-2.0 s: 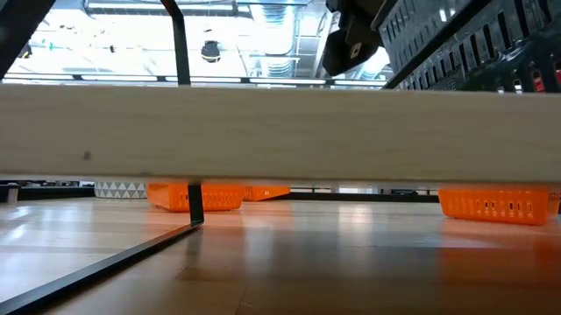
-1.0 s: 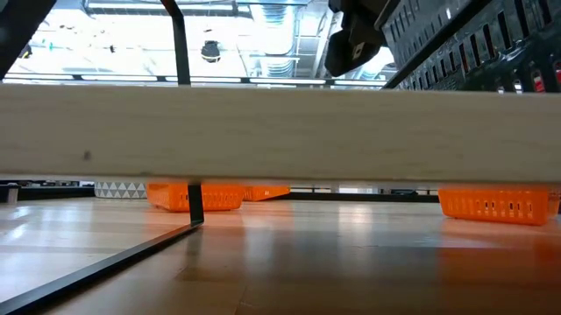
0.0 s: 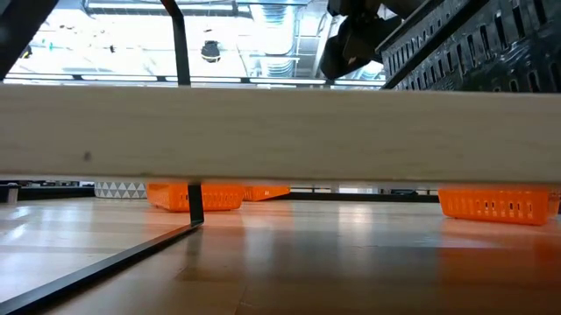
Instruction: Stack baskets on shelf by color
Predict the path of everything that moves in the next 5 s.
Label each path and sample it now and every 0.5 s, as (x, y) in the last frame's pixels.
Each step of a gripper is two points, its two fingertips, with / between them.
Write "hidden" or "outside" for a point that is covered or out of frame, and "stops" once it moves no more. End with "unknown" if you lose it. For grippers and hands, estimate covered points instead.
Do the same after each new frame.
left gripper: outside outside outside outside outside (259, 23)/(273, 21) (254, 93)/(278, 92) (234, 159)/(269, 159) (215, 164)/(245, 164) (215, 179)/(230, 179) (217, 179)/(226, 179)
right gripper: (387, 63)/(416, 31) (381, 10)/(398, 13) outside outside outside outside outside outside outside outside outside

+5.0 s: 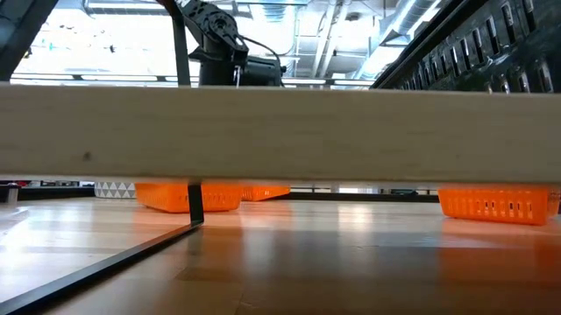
dark slotted basket: (497, 54) (497, 54) (497, 54) (497, 54) (497, 54) (498, 54) (493, 53) (480, 50) (477, 50) (476, 50) (482, 52)
dark slotted basket: (486, 45) (486, 45) (486, 45) (486, 45) (487, 45) (487, 45) (482, 45) (470, 43) (467, 43) (466, 43) (472, 44)
dark brown slotted basket: hidden (259, 83) (301, 36) (362, 16) (400, 23) (413, 22) (424, 31) (432, 31) (441, 33) (450, 35) (463, 38)
left gripper: (217, 179)/(226, 179) (254, 101)/(263, 100) outside outside outside outside outside outside outside outside (323, 63)/(341, 62)

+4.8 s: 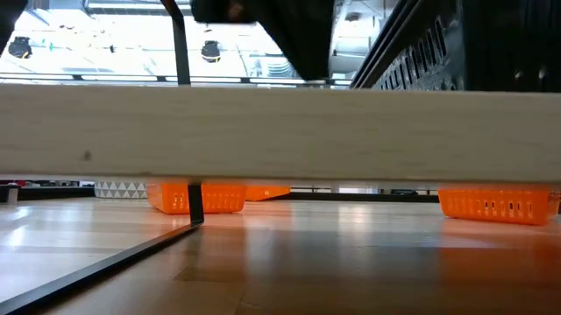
dark slotted basket: (475, 50) (493, 54) (503, 57) stops
dark slotted basket: (465, 43) (483, 47) (494, 49) stops
dark brown slotted basket: (456, 37) (473, 39) (484, 41) stops
orange slotted basket: (195, 192) (195, 192) (195, 192) (195, 192) (195, 192) (196, 192) (205, 192) hidden hidden hidden (282, 15)
left gripper: (307, 81)/(326, 79) (348, 38)/(363, 37) (373, 12)/(386, 12) outside (194, 128)/(214, 128) (176, 171)/(201, 171) (180, 180)/(190, 180) (200, 118)/(209, 118) outside outside outside

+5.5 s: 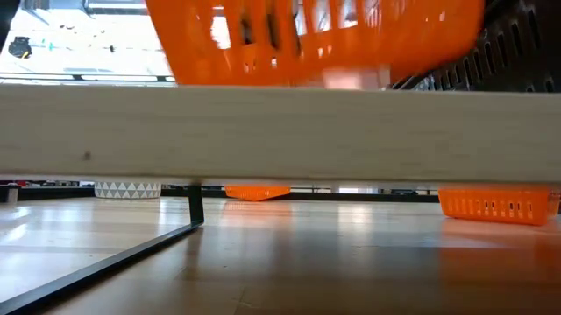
orange slotted basket: (311, 22) (306, 22) (306, 24) (322, 33) (338, 42) stops
left gripper: outside outside outside outside outside (238, 70)/(249, 68) (215, 123)/(237, 123) (206, 153)/(232, 153) (194, 159)/(219, 159) (182, 165)/(206, 165) (188, 170)/(211, 170)

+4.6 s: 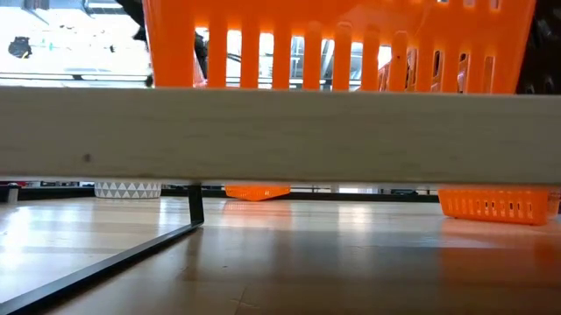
orange slotted basket: (338, 42) (338, 42) (338, 42) (338, 42) (338, 42) (338, 42) (338, 42) (338, 42) (338, 42) (326, 45) (310, 48)
orange slotted basket: (257, 186) (257, 186) (257, 186) (255, 186) (243, 185) hidden hidden hidden hidden hidden (309, 27)
left gripper: (180, 166)/(203, 166) (191, 171)/(213, 171) (202, 175)/(224, 175) (218, 179)/(231, 179) (218, 177)/(227, 177) outside outside outside outside outside outside

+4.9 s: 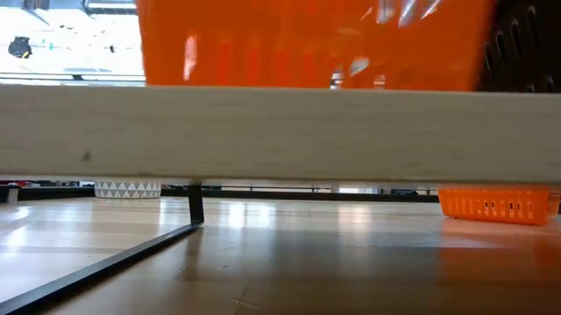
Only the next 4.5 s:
orange slotted basket: (313, 48) (300, 50) (288, 51) (278, 53) stops
orange slotted basket: (311, 26) (299, 30) (287, 34) (278, 37) stops
orange slotted basket: (494, 199) (494, 199) (494, 199) (494, 198) (494, 193) (498, 192) (505, 194) (512, 197) (443, 197) (324, 196)

